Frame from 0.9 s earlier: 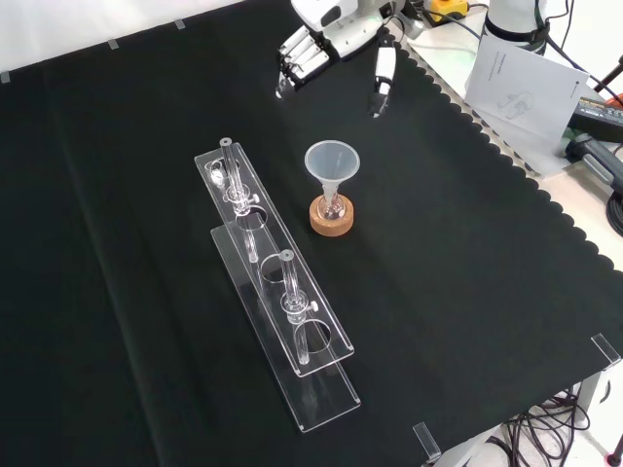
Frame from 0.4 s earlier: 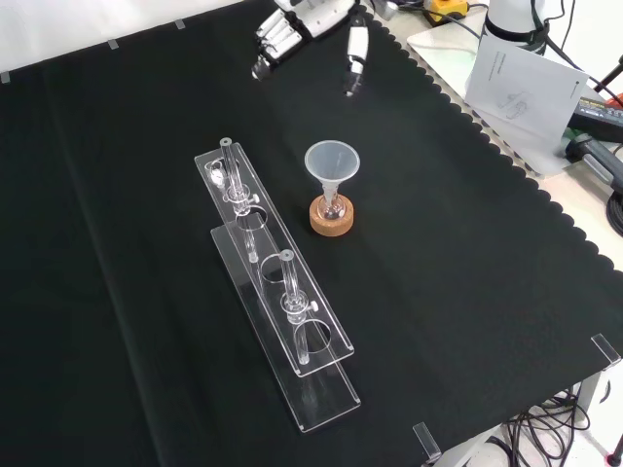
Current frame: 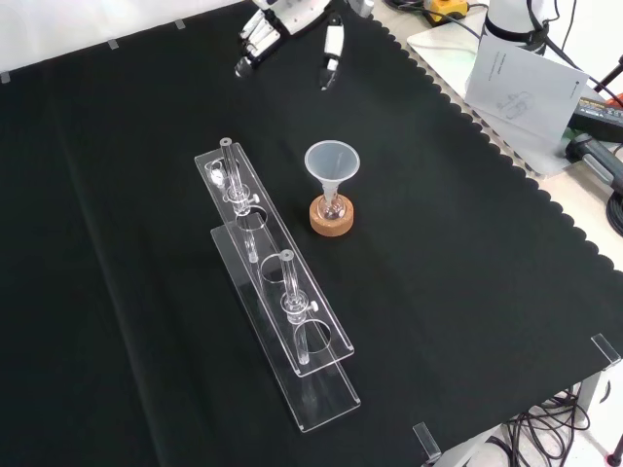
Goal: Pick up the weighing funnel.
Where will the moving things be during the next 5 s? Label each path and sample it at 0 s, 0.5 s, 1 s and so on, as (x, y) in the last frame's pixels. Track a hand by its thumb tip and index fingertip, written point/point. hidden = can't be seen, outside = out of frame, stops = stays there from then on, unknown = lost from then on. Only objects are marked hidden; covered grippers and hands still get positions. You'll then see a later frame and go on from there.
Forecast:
white five-fingered robot hand: (324, 88)/(239, 73) (299, 100)/(222, 94) (273, 121)/(200, 120) (257, 139)/(186, 142) (253, 150)/(184, 153) (251, 159)/(183, 164) (249, 167)/(182, 172) (248, 171)/(181, 176) (246, 171)/(182, 179) (241, 176)/(199, 177) (240, 177)/(198, 178)

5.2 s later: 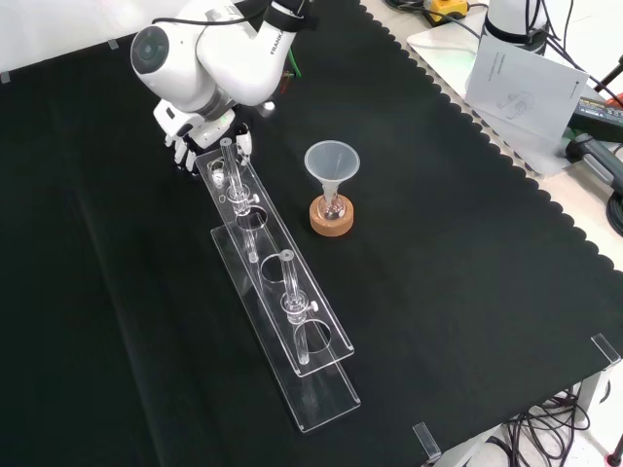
small clear glass weighing funnel: (218, 179) (218, 179) (218, 179) (218, 179) (218, 179) (219, 180) (219, 180) (219, 180) (218, 180) (214, 180) (216, 165)
white five-fingered robot hand: (239, 177)/(198, 178) (237, 175)/(196, 176) (238, 177)/(196, 178) (238, 178)/(199, 179) (238, 178)/(200, 179) (239, 179)/(200, 180) (240, 180)/(198, 181) (241, 180)/(196, 182) (239, 182)/(195, 184) (229, 182)/(198, 180) (234, 164)/(199, 163)

